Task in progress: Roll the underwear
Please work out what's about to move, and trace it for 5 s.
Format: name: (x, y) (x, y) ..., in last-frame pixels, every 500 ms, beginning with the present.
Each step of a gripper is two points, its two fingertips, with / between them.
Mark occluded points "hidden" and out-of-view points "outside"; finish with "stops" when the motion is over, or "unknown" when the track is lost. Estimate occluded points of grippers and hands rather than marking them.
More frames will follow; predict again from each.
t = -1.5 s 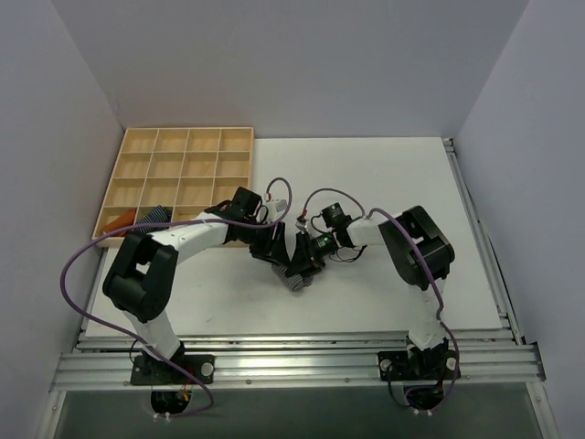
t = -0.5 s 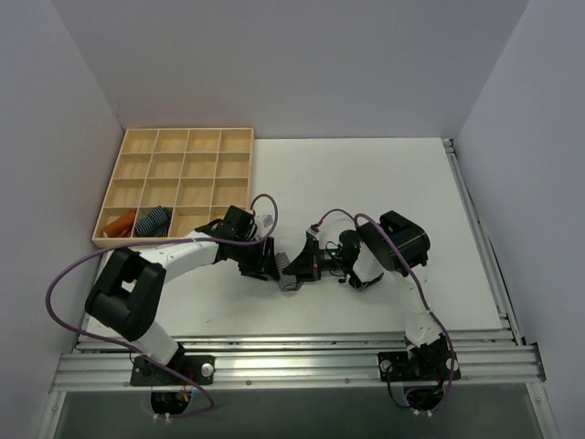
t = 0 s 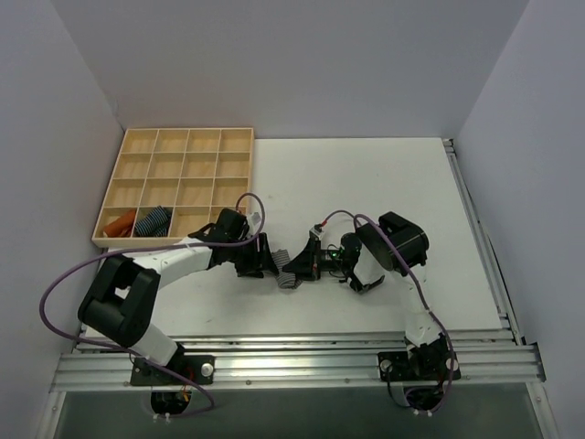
grey striped underwear: (286, 269) (287, 269) (287, 270) (289, 267) (293, 265) (294, 265) (294, 267) (293, 270) (296, 274) (294, 278) (295, 283)
left gripper: (278, 273)/(263, 277) (280, 267)/(270, 270) (282, 261)/(277, 263) (286, 257)/(281, 259) (290, 254)/(285, 257) (292, 253)/(288, 256) (292, 256)/(287, 258) (290, 260)/(284, 261) (282, 254)/(270, 257) (282, 266)/(270, 271) (288, 273)/(276, 276)
right gripper: (282, 269)/(295, 279) (282, 268)/(295, 278) (282, 268)/(295, 278) (283, 265)/(298, 272) (287, 262)/(303, 268) (291, 262)/(307, 266) (290, 264)/(306, 268) (290, 269)/(301, 273) (292, 274)/(303, 279) (291, 278)/(301, 282) (291, 284)/(303, 288)

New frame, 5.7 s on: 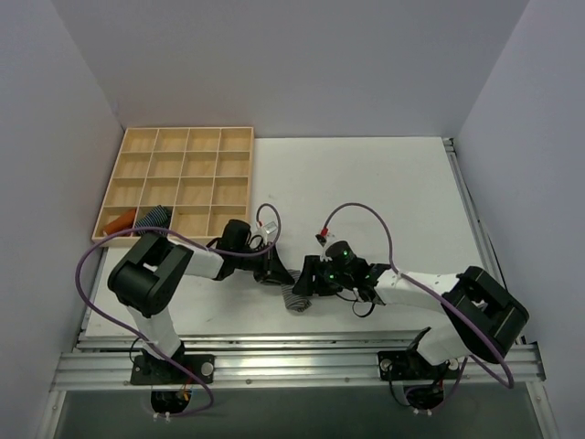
grey striped underwear: (295, 291) (295, 291) (292, 292) (291, 295) (291, 298) (285, 270) (265, 229) (238, 205) (226, 216) (222, 221) (223, 221)
left gripper: (295, 283)/(285, 284) (295, 284)/(285, 284) (293, 284)/(283, 285) (291, 285)/(280, 286) (261, 238)/(252, 241) (247, 236)/(238, 240) (232, 224)/(223, 229) (213, 203)/(205, 209) (207, 207)/(198, 214) (210, 212)/(200, 220) (212, 218)/(203, 227)
right gripper: (292, 292)/(305, 295) (292, 293)/(308, 296) (289, 294)/(301, 299) (290, 298)/(300, 305) (292, 301)/(301, 307) (286, 273)/(295, 281) (266, 233)/(275, 241) (239, 208)/(247, 215) (227, 220)/(235, 225) (224, 227)/(231, 231) (223, 229)/(232, 231)

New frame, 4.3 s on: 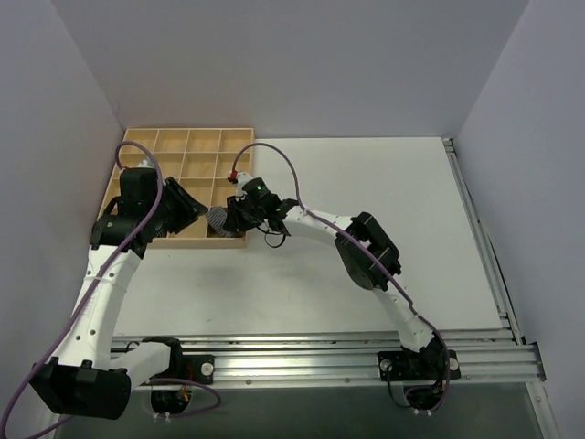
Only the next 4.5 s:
left gripper: (208, 210)/(198, 218) (211, 216)/(202, 224) (214, 221)/(206, 231) (218, 212)/(208, 220) (226, 213)/(215, 219) (229, 214)/(219, 220) (230, 207)/(220, 214) (232, 194)/(220, 201) (244, 196)/(230, 202) (254, 190)/(244, 194)
right gripper: (224, 227)/(231, 231) (224, 228)/(232, 231) (223, 229)/(232, 231) (227, 228)/(235, 230) (234, 225)/(239, 227) (230, 233)/(237, 235) (230, 236)/(238, 238) (235, 235)/(241, 237) (251, 232)/(260, 236) (289, 191)/(299, 210)

